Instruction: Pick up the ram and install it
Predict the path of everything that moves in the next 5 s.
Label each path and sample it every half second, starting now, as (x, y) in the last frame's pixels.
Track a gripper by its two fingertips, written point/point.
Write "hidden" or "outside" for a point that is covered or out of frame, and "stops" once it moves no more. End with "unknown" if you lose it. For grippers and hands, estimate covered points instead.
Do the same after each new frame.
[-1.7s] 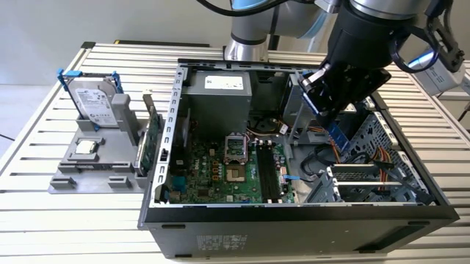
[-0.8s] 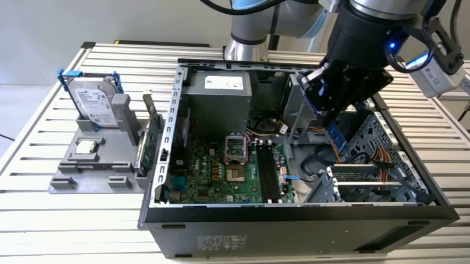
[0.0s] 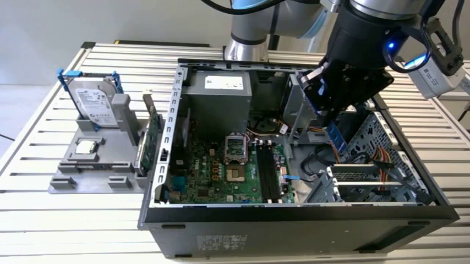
blue RAM stick: (328, 125) (328, 126) (328, 126) (328, 126) (328, 126) (327, 127) (326, 129) (325, 130) (323, 132) stops
gripper: (325, 123)/(325, 123) (324, 123)/(324, 123) (324, 123)/(324, 123) (324, 123)/(324, 123) (324, 123)/(324, 123) (323, 124)/(323, 124) (322, 126)/(322, 126) (321, 128)/(321, 128) (320, 129)/(320, 129) stops

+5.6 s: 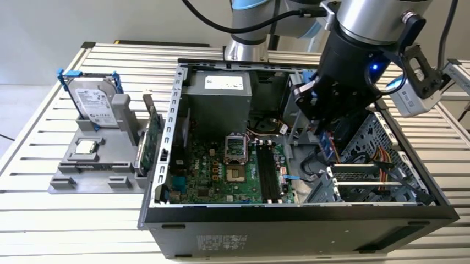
blue RAM stick: (320, 135) (319, 136) (319, 137) (319, 137) (319, 138) (318, 139) (317, 140) (316, 141) (315, 142) stops
gripper: (317, 131)/(317, 131) (317, 132)/(317, 132) (317, 132)/(317, 132) (316, 133)/(316, 133) (316, 133)/(316, 133) (316, 134)/(316, 134) (315, 136)/(315, 136) (314, 137)/(314, 137) (314, 138)/(314, 138) stops

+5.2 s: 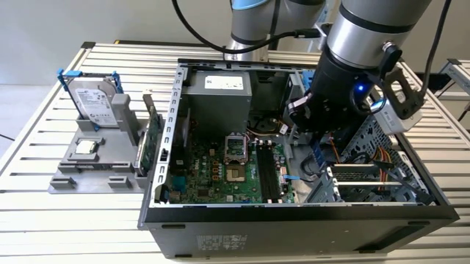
blue RAM stick: (314, 145) (312, 147) (309, 150) (307, 151) (305, 153) (304, 154) (304, 154) (302, 155) (301, 156) (300, 157) (297, 159)
gripper: (312, 142)/(312, 142) (310, 143)/(310, 143) (307, 145)/(307, 145) (305, 147)/(305, 147) (304, 148)/(304, 148) (303, 149)/(303, 149) (303, 149)/(303, 149) (302, 149)/(302, 149) (300, 150)/(300, 150) (298, 151)/(298, 151) (296, 153)/(296, 153)

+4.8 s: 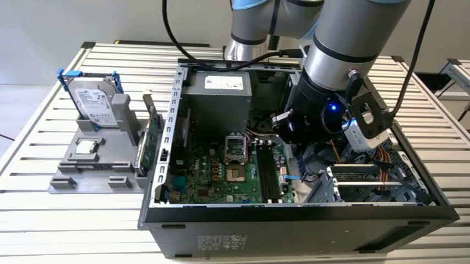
blue RAM stick: (299, 158) (295, 160) (291, 162) (287, 164) (284, 166) (282, 167) (281, 169) stops
gripper: (297, 152)/(297, 152) (295, 154)/(295, 154) (292, 155)/(292, 155) (289, 157)/(289, 157) (285, 160)/(285, 160) (284, 161)/(284, 161) (283, 163)/(283, 163) stops

